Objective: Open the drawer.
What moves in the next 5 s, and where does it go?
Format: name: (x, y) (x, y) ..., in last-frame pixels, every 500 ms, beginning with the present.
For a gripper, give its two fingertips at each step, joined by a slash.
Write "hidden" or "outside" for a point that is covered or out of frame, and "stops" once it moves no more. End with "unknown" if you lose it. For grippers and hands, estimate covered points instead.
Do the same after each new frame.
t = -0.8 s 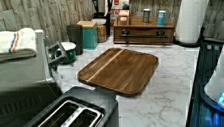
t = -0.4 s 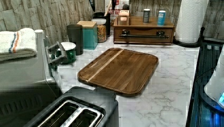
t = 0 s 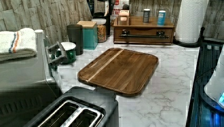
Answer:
black robot gripper: (93, 16)/(111, 14) (109, 27)/(125, 18) (122, 36)/(137, 22) (128, 34)/(145, 22) (133, 29)/(151, 21) (136, 31)/(153, 23) (138, 34)/(155, 27) (140, 37)/(157, 32) (141, 40)/(159, 35) (141, 42)/(158, 37) (141, 44)/(158, 38)

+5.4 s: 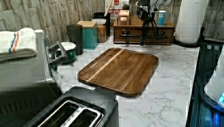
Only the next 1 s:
black robot gripper: (141, 46)/(158, 39) (144, 47)/(161, 39) (146, 48)/(163, 39)

